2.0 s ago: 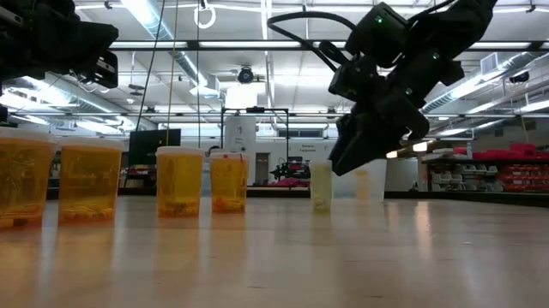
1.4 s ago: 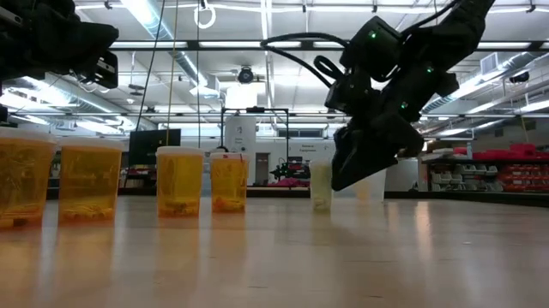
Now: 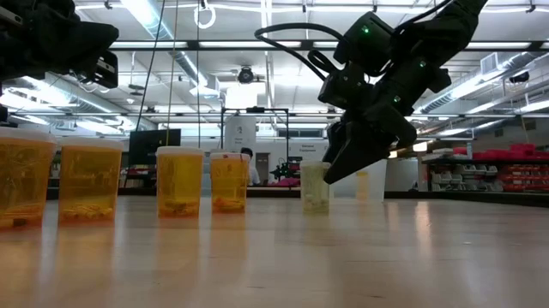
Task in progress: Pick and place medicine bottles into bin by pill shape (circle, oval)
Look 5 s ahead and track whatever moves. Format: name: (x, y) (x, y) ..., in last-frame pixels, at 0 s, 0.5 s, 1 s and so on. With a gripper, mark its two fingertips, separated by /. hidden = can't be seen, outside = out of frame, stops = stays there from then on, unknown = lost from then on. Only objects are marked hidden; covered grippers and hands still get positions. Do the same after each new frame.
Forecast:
pale translucent pill bottle: (320, 186) (320, 186) (320, 186) (320, 186) (319, 182) (316, 158) (313, 115) (319, 113) (325, 122) (331, 147) (337, 175)
robot's right gripper: (326, 180)/(318, 178) (327, 170)/(318, 170) (326, 170)/(319, 170) (325, 171)/(320, 171) (324, 171)/(320, 171) (319, 142)/(317, 143) (319, 99)/(318, 101) (323, 106)/(325, 107) (327, 114)/(330, 115) (329, 142)/(333, 142) (334, 167)/(338, 166)

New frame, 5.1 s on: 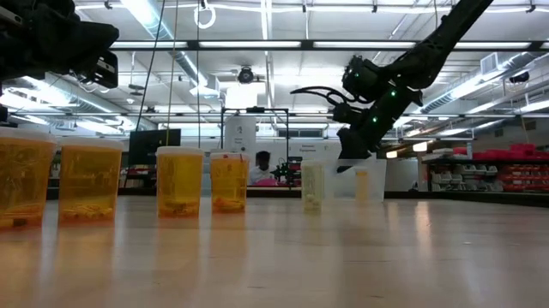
robot's right gripper: (334, 171)/(338, 170) (332, 171)/(335, 171) (333, 172)/(335, 172) (333, 172)/(336, 172) (333, 173)/(337, 173) (333, 173)/(337, 173) (329, 160)/(333, 162) (313, 145)/(316, 147) (299, 128)/(298, 133) (301, 115)/(294, 123) (317, 138)/(309, 143)

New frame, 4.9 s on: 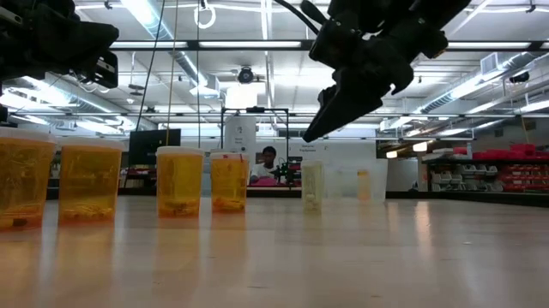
pale translucent pill bottle: (311, 186) (311, 186) (311, 186) (311, 186) (310, 179) (305, 163) (302, 145) (307, 141) (316, 125) (331, 91) (339, 101)
robot's right gripper: (314, 134)/(307, 140) (319, 141)/(310, 145) (315, 168)/(306, 170) (306, 162)/(301, 165) (309, 166)/(305, 167) (303, 150)/(299, 152) (297, 128)/(297, 128) (301, 125)/(302, 125) (308, 128)/(310, 126) (326, 77)/(330, 77) (336, 91)/(340, 90)

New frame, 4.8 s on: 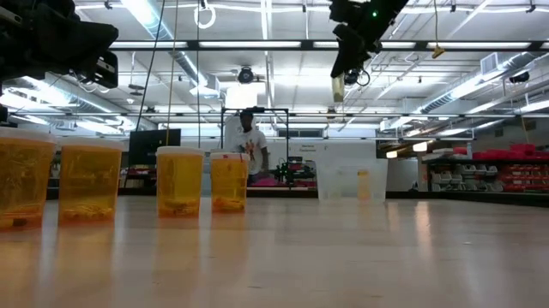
pale translucent pill bottle: (338, 88) (342, 121) (345, 152) (348, 171) (349, 182) stops
robot's right gripper: (333, 77)/(338, 77) (336, 115)/(341, 114) (338, 148)/(343, 146) (344, 167)/(350, 165) (342, 172)/(348, 170) (342, 172)/(348, 170) (343, 173)/(349, 171) (341, 172)/(347, 170) (339, 171)/(346, 169) (333, 168)/(339, 166) (316, 153)/(322, 151)

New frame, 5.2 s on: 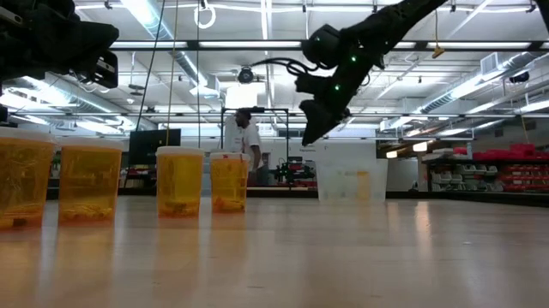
robot's left gripper: (116, 33)/(113, 31) (116, 33)/(113, 31) (116, 33)/(113, 32) (116, 33)/(114, 32) (116, 33)/(113, 32) (116, 34)/(113, 31) (116, 33)/(113, 31) (126, 37)/(125, 35) (160, 39)/(160, 38) (197, 83)/(197, 81) (212, 116)/(214, 107)
robot's right gripper: (304, 144)/(310, 142) (284, 124)/(289, 123) (275, 115)/(279, 115) (290, 73)/(294, 76) (325, 21)/(325, 28) (338, 15)/(337, 21) (344, 4)/(342, 11) (344, 6)/(343, 12) (343, 4)/(341, 10) outside (362, 0)/(360, 5)

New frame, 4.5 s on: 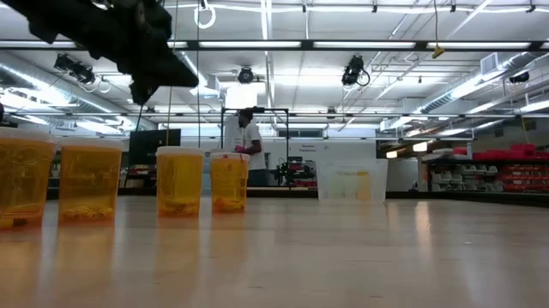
amber pill bottle with white cap: (229, 182) (229, 182) (229, 182) (229, 182) (229, 182) (229, 182) (227, 182) (224, 182) (250, 133) (258, 117) (240, 138)
robot's left gripper: (197, 83)/(197, 81) (212, 116)/(214, 107) (241, 107)/(243, 89) (256, 135)/(258, 127) (247, 147)/(248, 140) (240, 164)/(240, 161) (233, 169)/(231, 167) (230, 168)/(227, 167) (252, 120)/(251, 115) (259, 109)/(262, 107) (231, 126)/(242, 126)
robot's right gripper: outside (362, 0)/(360, 5) (362, 1)/(360, 6) (362, 5)/(360, 10) (361, 4)/(359, 9) (362, 4)/(359, 9) (361, 4)/(359, 9) (361, 4)/(359, 9) (363, 7)/(361, 12) (365, 11)/(364, 18) (368, 15)/(367, 22)

